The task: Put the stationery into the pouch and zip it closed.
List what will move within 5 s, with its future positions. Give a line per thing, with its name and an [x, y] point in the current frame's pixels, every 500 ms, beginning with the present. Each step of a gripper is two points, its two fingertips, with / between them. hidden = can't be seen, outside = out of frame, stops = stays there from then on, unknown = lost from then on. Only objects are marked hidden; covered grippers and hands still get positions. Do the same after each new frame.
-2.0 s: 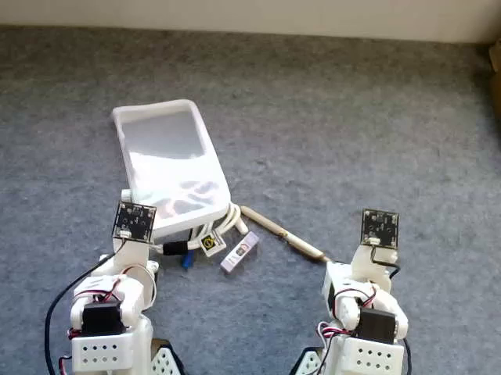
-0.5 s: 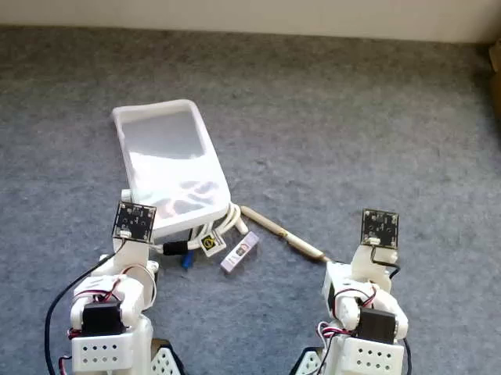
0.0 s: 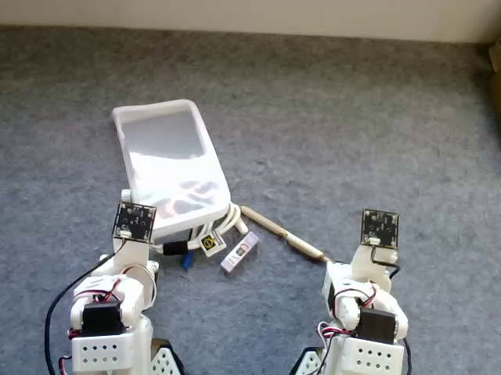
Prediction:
left gripper: [139, 270]/[147, 270] [133, 256]/[141, 257] [94, 254]/[102, 253] [81, 254]/[90, 252] [76, 252]/[89, 248] [72, 250]/[88, 245] [72, 250]/[88, 245] [72, 250]/[88, 245] [72, 250]/[88, 245] [72, 250]/[88, 245] [72, 247]/[96, 238]
right gripper: [338, 270]/[346, 271] [338, 267]/[346, 268] [340, 240]/[348, 240] [316, 229]/[327, 225] [259, 247]/[275, 233] [208, 260]/[227, 238] [178, 259]/[197, 234] [167, 259]/[186, 235] [170, 256]/[181, 240] [172, 252]/[179, 242] [172, 243]/[178, 234]

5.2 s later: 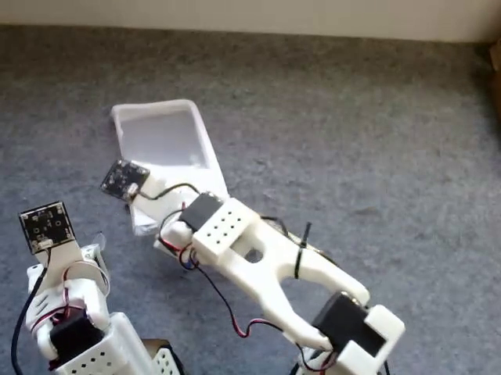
translucent zipper pouch: [169, 166] [175, 162] [179, 159] [178, 157] [180, 158] [185, 163] [182, 162] [183, 161] [197, 160] [205, 163] [195, 171]
left gripper: [72, 245]/[101, 234] [102, 229]/[141, 225] [123, 218]/[167, 219] [130, 214]/[164, 215] [132, 211]/[148, 210] [132, 211]/[138, 210] [132, 210]/[138, 209] [132, 209]/[138, 209] [154, 204]/[160, 204] [163, 208]/[170, 209] [152, 209]/[158, 210]
right gripper: [171, 237]/[178, 229] [182, 228]/[189, 220] [189, 222]/[196, 214] [190, 222]/[197, 214] [193, 221]/[200, 213] [209, 216]/[216, 209] [233, 211]/[241, 203] [253, 206]/[261, 199] [257, 206]/[265, 199] [262, 209]/[271, 202] [272, 212]/[292, 200]

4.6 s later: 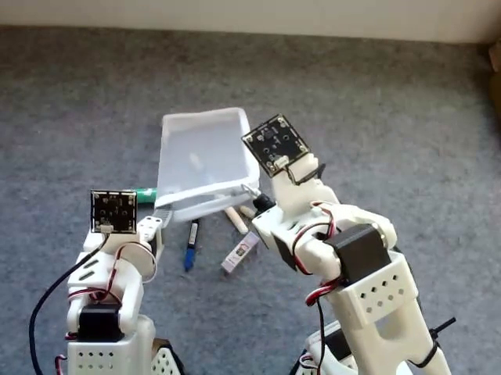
translucent zipper pouch: [207, 164] [193, 172] [179, 180] [163, 179] [143, 177] [125, 177] [125, 177] [125, 177] [125, 177] [125, 176] [124, 173]
beige pen: [285, 234] [285, 234] [285, 234] [285, 234] [285, 234] [285, 234] [285, 234] [285, 234] [284, 236] [282, 225] [279, 205]
left gripper: [164, 209]/[171, 210] [149, 209]/[155, 210] [133, 209]/[139, 209] [117, 203]/[124, 204] [98, 200]/[105, 199] [85, 200]/[92, 198] stops
right gripper: [263, 210]/[272, 202] [275, 212]/[297, 200] [287, 215]/[323, 198] [297, 216]/[333, 203] [291, 221]/[325, 207] [261, 226]/[294, 209] [242, 226]/[274, 208] [238, 226]/[268, 208] [244, 221]/[262, 211] [254, 201]/[264, 196] [263, 172]/[274, 169]

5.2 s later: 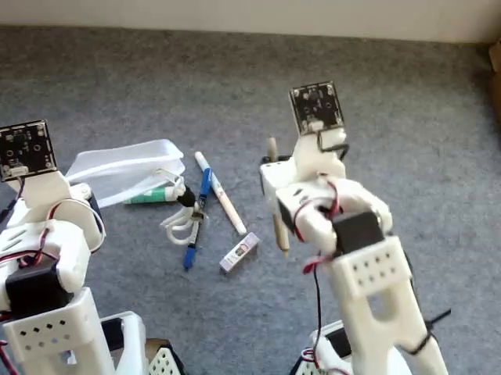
translucent zipper pouch: [124, 172] [125, 162] stops
beige pen: [278, 197] [228, 168] [188, 149] [143, 140] [126, 152] [127, 167] stops
left gripper: [82, 197]/[89, 195] [84, 184]/[91, 182] [85, 175]/[92, 173] stops
right gripper: [266, 160]/[278, 159] [225, 139]/[242, 136] [189, 127]/[211, 122] [139, 123]/[160, 117] [114, 138]/[137, 120] [117, 164]/[148, 132] [156, 196]/[188, 164] [213, 225]/[245, 200] [220, 226]/[252, 204] [225, 218]/[250, 203] [234, 211]/[246, 205]

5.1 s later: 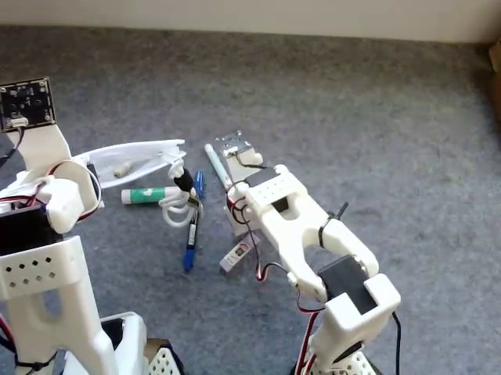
white pen with pale blue cap: [229, 187] [255, 184] [289, 217] [295, 237] [296, 241] [296, 241] [296, 242] [296, 242] [293, 228] [267, 210] [225, 178]
right gripper: [236, 210]/[245, 205] [260, 209]/[269, 205] [295, 241]/[305, 237] [296, 262]/[313, 254] [282, 243]/[305, 233] [269, 220]/[295, 209] [272, 216]/[291, 208] [275, 212]/[287, 207] [275, 187]/[286, 184] [248, 168]/[262, 164] [206, 140]/[227, 135]

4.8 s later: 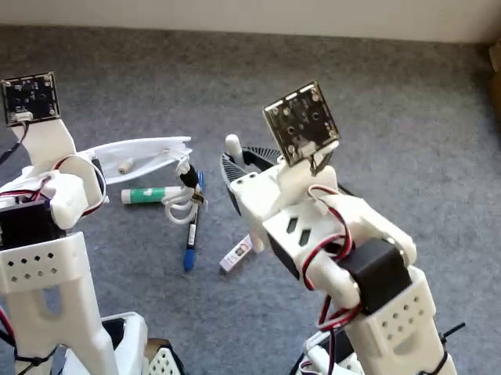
translucent zipper pouch: [132, 159] [132, 159] [132, 159] [132, 159] [132, 159] [134, 158] [130, 159] [111, 160] [94, 159] stops
beige pen: [129, 164] [129, 164] [129, 164] [129, 165] [129, 166] [126, 168] [120, 170] [101, 173] [85, 177] stops
white pen with pale blue cap: [246, 195] [195, 152] [153, 135] [141, 141] [137, 144] [134, 157] [129, 164] [110, 167] [92, 170] stops
left gripper: [91, 172]/[98, 170] [91, 172]/[98, 170] [91, 172]/[98, 170] [91, 172]/[98, 171] [92, 173]/[99, 171] [93, 173]/[100, 172] [89, 174]/[96, 173] [69, 178]/[76, 176] [53, 181]/[60, 179] stops
right gripper: [223, 155]/[242, 151] [180, 117]/[204, 110] [145, 107]/[171, 98] [136, 120]/[157, 110] [126, 128]/[144, 120] [127, 144]/[148, 127] [144, 152]/[169, 128] [186, 177]/[212, 159] [211, 202]/[238, 191] [195, 199]/[224, 191] [186, 197]/[215, 191]

